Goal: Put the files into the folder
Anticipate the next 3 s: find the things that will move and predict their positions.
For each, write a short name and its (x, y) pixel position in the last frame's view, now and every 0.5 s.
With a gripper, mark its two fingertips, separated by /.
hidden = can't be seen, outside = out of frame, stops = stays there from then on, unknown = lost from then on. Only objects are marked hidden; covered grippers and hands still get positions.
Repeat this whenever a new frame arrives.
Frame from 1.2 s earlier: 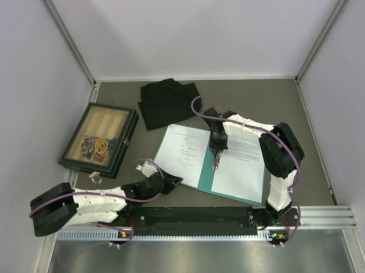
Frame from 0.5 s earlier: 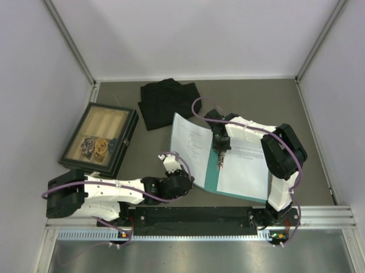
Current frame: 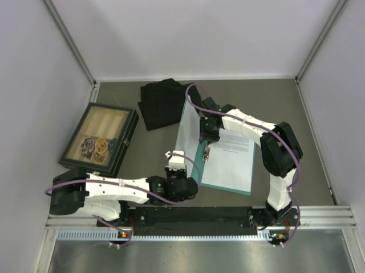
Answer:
robot's left gripper: (183, 170)/(183, 170) (184, 166)/(184, 166) (188, 166)/(188, 166) (187, 169)/(198, 174) (186, 159)/(201, 164) (186, 164)/(199, 166) (184, 150)/(197, 150)
robot's right gripper: (201, 143)/(208, 143) (208, 128)/(228, 132) (197, 121)/(214, 126) (214, 139)/(214, 139) (229, 152)/(233, 153) (234, 159)/(250, 162) (230, 154)/(249, 156)

